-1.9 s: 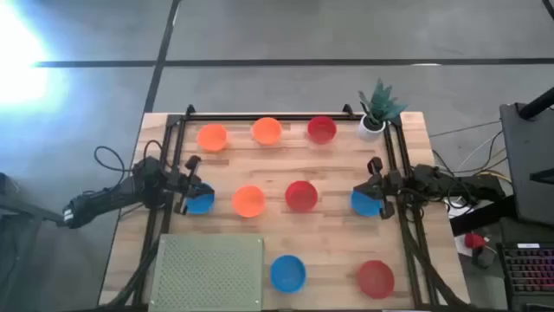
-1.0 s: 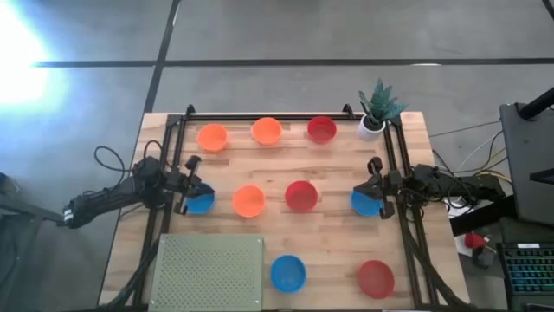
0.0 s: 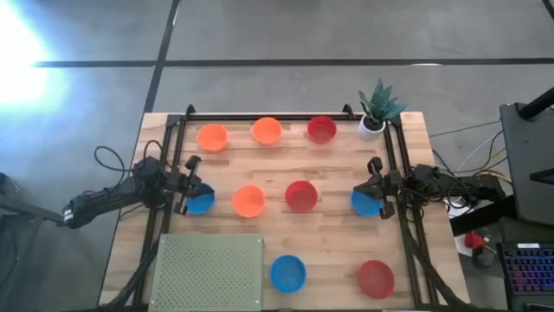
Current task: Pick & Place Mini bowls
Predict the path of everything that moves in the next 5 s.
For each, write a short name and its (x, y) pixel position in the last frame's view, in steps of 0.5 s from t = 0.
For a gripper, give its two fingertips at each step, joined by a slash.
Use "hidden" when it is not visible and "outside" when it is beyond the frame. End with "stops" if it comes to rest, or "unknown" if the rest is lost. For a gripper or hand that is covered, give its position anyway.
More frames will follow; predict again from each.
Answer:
robot's left gripper: (216, 193)/(216, 193) (216, 193)/(216, 193) (216, 193)/(216, 193) (216, 193)/(216, 193) (216, 190)/(216, 190) (212, 165)/(212, 165) (216, 154)/(216, 154) (218, 147)/(218, 147) (211, 144)/(211, 144) (207, 140)/(207, 140) (204, 136)/(204, 136)

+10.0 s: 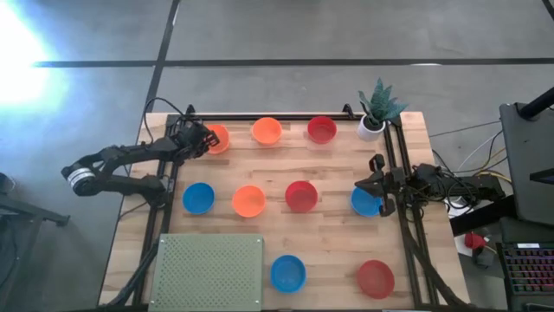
orange mini bowl: (216, 139) (218, 133) (210, 136) (197, 161) (189, 191) (182, 220) (178, 242) (176, 263) (173, 275) (170, 275) (167, 275)
robot's left gripper: (203, 146)/(204, 146) (205, 136)/(205, 135) (196, 134)/(196, 134) (186, 153)/(186, 153) (188, 178)/(188, 178) (186, 205)/(186, 205) (189, 230)/(189, 230) (180, 252)/(180, 252) (178, 256)/(178, 256) (170, 255)/(170, 255) (170, 255)/(170, 255)

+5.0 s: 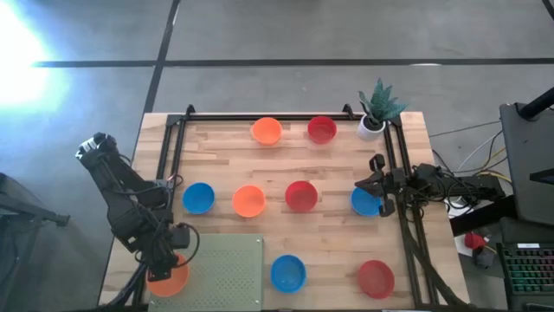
robot's left gripper: (170, 255)/(170, 255) (170, 251)/(170, 256) (167, 252)/(167, 258) (161, 250)/(161, 255) (190, 217)/(193, 221) (197, 207)/(202, 209) (207, 200)/(212, 201) (213, 202)/(217, 203) (213, 204)/(217, 205) stops

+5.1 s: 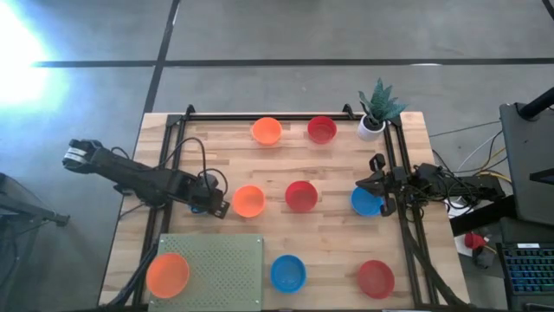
blue mini bowl: (199, 198) (200, 198) (200, 199) (198, 200) (202, 196) (213, 215) (220, 233) (215, 250) (210, 266) stops
robot's left gripper: (213, 204)/(217, 205) (215, 200)/(219, 202) (212, 201)/(216, 203) (210, 206)/(211, 206) (218, 202)/(218, 202) (229, 219)/(229, 219) (222, 255)/(222, 255) (216, 277)/(216, 277) (214, 287)/(214, 287) (215, 289)/(215, 290) (215, 287)/(215, 293)

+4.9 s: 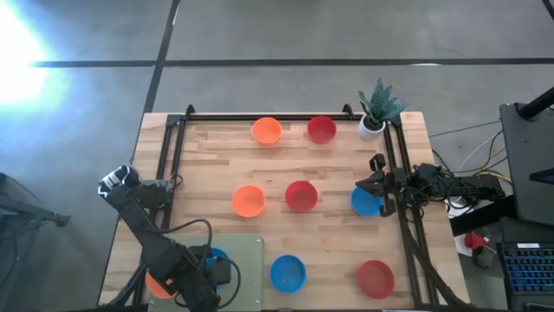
robot's left gripper: (215, 287)/(215, 292) (209, 290)/(210, 296) (206, 265)/(207, 270) (199, 269)/(199, 275) (193, 272)/(194, 277) (196, 272)/(197, 277) (221, 222)/(224, 227) (233, 175)/(237, 179) (231, 145)/(236, 147) (210, 141)/(215, 144) (207, 145)/(211, 148)
robot's right gripper: (357, 184)/(357, 184) (357, 184)/(357, 184) (357, 184)/(357, 184) (357, 184)/(357, 184) (357, 184)/(357, 184) (357, 184)/(357, 184) (361, 168)/(361, 168) (360, 164)/(360, 164) (346, 162)/(346, 162) (322, 165)/(322, 165) (300, 174)/(303, 170)

